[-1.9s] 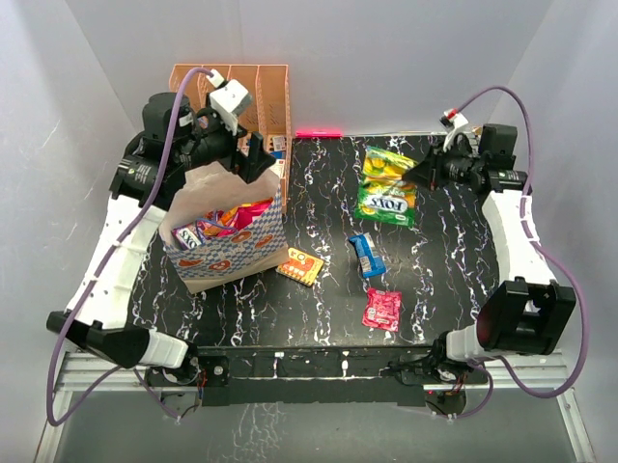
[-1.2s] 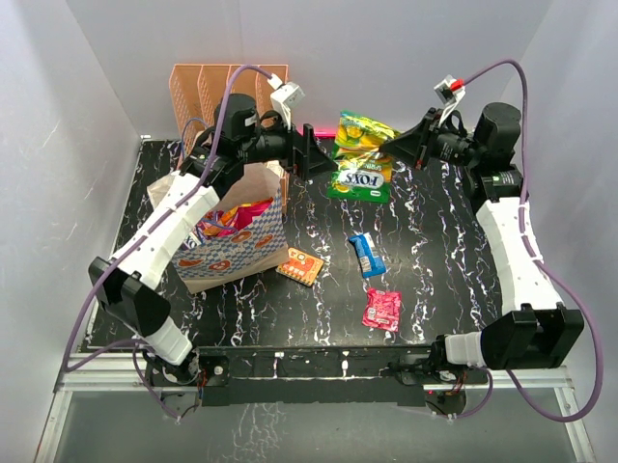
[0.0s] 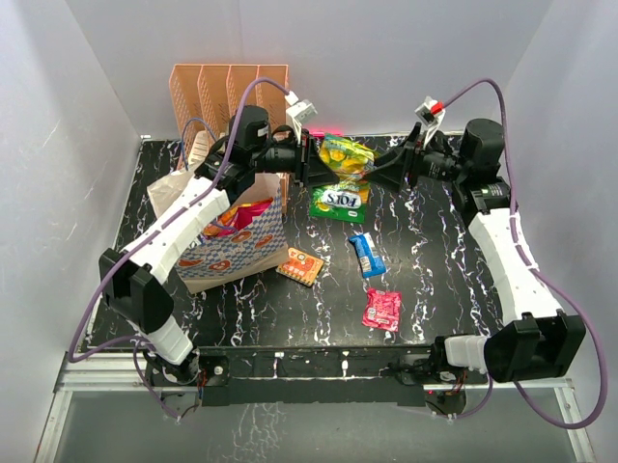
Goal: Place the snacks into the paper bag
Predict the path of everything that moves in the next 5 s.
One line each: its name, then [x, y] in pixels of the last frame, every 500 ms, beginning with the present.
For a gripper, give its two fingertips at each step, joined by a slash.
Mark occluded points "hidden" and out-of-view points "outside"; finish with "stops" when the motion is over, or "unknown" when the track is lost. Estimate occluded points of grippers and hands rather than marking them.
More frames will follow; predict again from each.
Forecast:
green and yellow Fox's candy bag: [343, 179] [311, 157] hidden hidden [217, 195] [231, 205] [246, 205] stops
robot's left gripper: [339, 177]/[340, 179] [305, 151]/[307, 155] [233, 138]/[236, 143] [208, 170]/[210, 176] [213, 189]/[215, 194] [218, 189]/[224, 208] [216, 176]/[227, 203] [207, 152]/[231, 183] [201, 137]/[235, 166] stops
robot's right gripper: [364, 174]/[373, 161] [369, 188]/[384, 170] [373, 208]/[391, 189] [373, 223]/[394, 202] [374, 221]/[395, 200] [374, 221]/[395, 200] [374, 221]/[395, 200] [369, 230]/[390, 208] [362, 259]/[383, 237] [357, 264]/[380, 244] [358, 265]/[381, 246]

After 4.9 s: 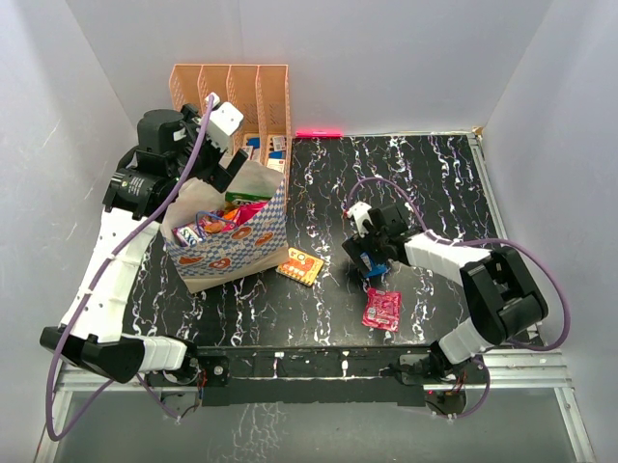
blue snack packet: [369, 256] [370, 255] [372, 252] [370, 250] [354, 223] [337, 215] [325, 229] [321, 239] [323, 242] [323, 237] [320, 219]
robot's left gripper: [203, 137]/[237, 166] [203, 138]/[237, 167] [204, 138]/[237, 167] [209, 139]/[241, 169] [230, 142]/[257, 175] [274, 168]/[283, 206] [314, 203]/[303, 243] [326, 220]/[313, 252] [324, 235]/[318, 247] [321, 236]/[319, 242] [313, 218]/[312, 225]
robot's right gripper: [359, 266]/[382, 247] [365, 265]/[385, 250] [375, 261]/[387, 252] [376, 260]/[385, 253] [366, 241]/[373, 234] [346, 225]/[351, 217] [336, 245]/[337, 236] [332, 252]/[333, 243] [332, 254]/[332, 246] [332, 259]/[334, 241] [352, 249]/[360, 225]

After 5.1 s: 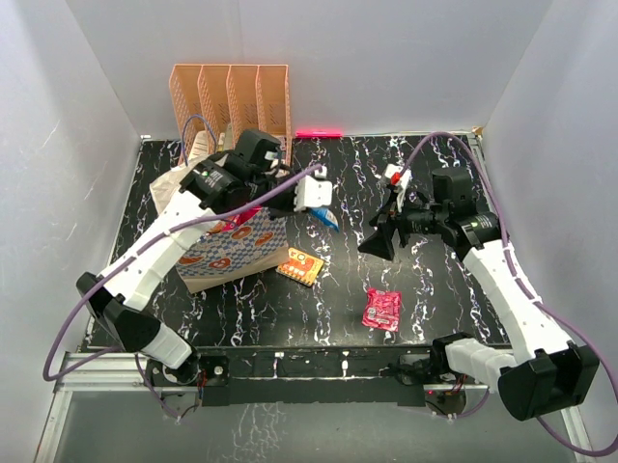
blue snack packet: [320, 214] [266, 163] [227, 197] [194, 222] [190, 225] stops
red snack packet: [381, 309] [381, 309] [381, 309] [381, 309] [381, 309] [381, 309] [381, 308] [381, 304] [377, 289] [373, 279] [374, 278]
robot's left gripper: [309, 205]/[309, 212] [239, 151]/[244, 160] [204, 191]/[209, 199] [194, 192]/[205, 208] [191, 181]/[210, 206] [179, 156]/[210, 187] [168, 141]/[204, 168] [168, 140]/[205, 166] [165, 143]/[202, 168] [154, 146]/[194, 166] [161, 147]/[200, 167]
robot's right gripper: [357, 247]/[367, 223] [361, 245]/[376, 224] [362, 247]/[378, 226] [363, 251]/[380, 231] [368, 261]/[384, 239] [380, 300]/[388, 272] [380, 326]/[382, 293] [377, 325]/[379, 291] [368, 299]/[377, 269] [372, 281]/[387, 256] [377, 282]/[391, 261]

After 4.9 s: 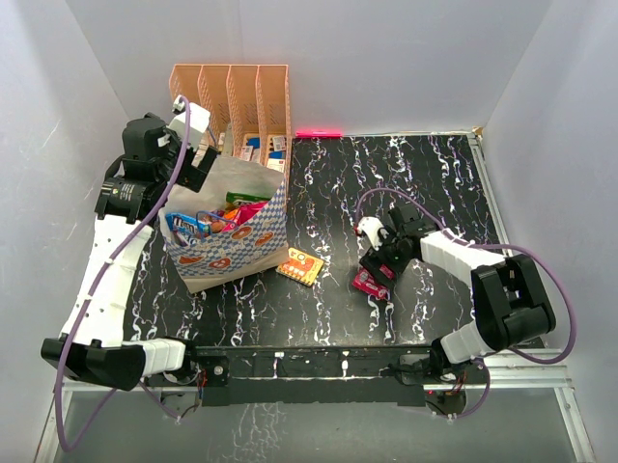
red snack packet: [374, 279] [375, 276] [378, 271] [375, 271] [374, 271] [374, 271] [374, 266] [394, 270] [395, 264] [386, 246] [384, 232]
robot's left gripper: [159, 147]/[198, 167] [170, 147]/[208, 168] [171, 147]/[209, 168] [171, 147]/[210, 168] [171, 147]/[210, 168] [172, 147]/[210, 168] [172, 147]/[210, 168] [187, 147]/[222, 170] [213, 143]/[243, 167] [276, 157]/[294, 184] [335, 195]/[346, 222]
robot's right gripper: [377, 282]/[391, 261] [380, 277]/[391, 263] [385, 273]/[394, 263] [387, 271]/[395, 262] [389, 270]/[397, 264] [392, 272]/[399, 267] [395, 263]/[396, 263] [393, 245]/[393, 244] [389, 238]/[390, 237] [384, 228]/[385, 227] [383, 211]/[384, 210]

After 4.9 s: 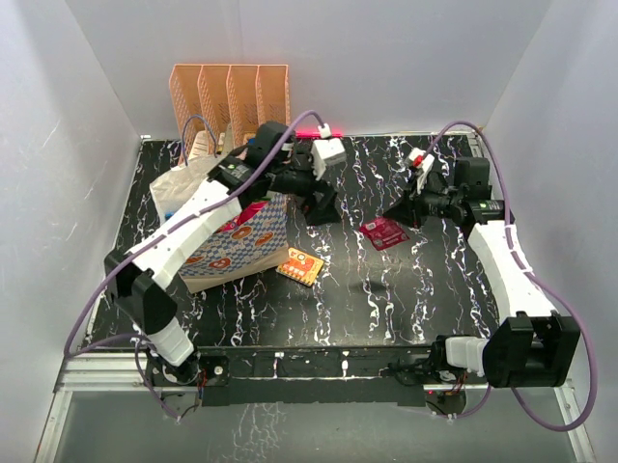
red snack packet: [383, 232] [385, 228] [386, 227] [387, 230] [377, 216] [361, 159] hidden hidden hidden [183, 221] [184, 224]
robot's left gripper: [329, 192]/[341, 219] [360, 211]/[370, 233] [378, 232]/[380, 237] [378, 236]/[379, 238] [369, 223]/[370, 226] [352, 163]/[354, 167] [284, 132]/[287, 136] [190, 145]/[193, 148] [191, 192]/[194, 195] [187, 197]/[199, 211] [183, 191]/[203, 211]
robot's right gripper: [383, 213]/[384, 212] [382, 206]/[383, 205] [383, 206]/[383, 205] [383, 207]/[385, 205] [381, 212]/[398, 193] [384, 210]/[403, 190] [382, 222]/[402, 204] stops

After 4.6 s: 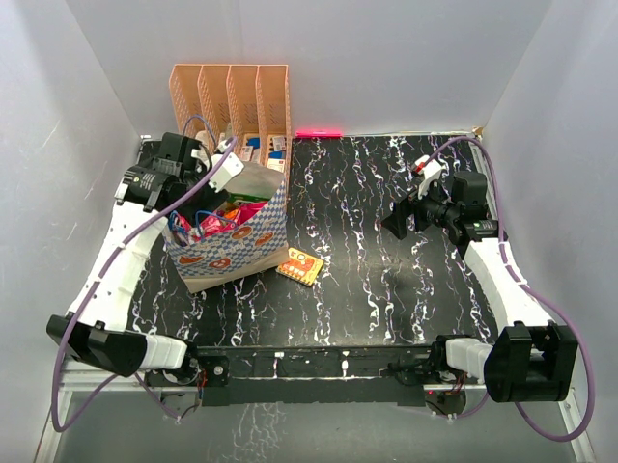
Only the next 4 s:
robot's left gripper: [184, 195]/[200, 214] [178, 184]/[200, 203] [131, 144]/[168, 152] [109, 157]/[152, 152] [112, 158]/[153, 153] [106, 156]/[150, 152] [116, 158]/[158, 156] stops
robot's right gripper: [382, 221]/[406, 204] [381, 222]/[405, 206] [389, 212]/[417, 199] [395, 191]/[426, 181] [401, 177]/[434, 169] [406, 168]/[440, 159] [407, 159]/[442, 149] [410, 158]/[447, 148] [411, 161]/[449, 151]

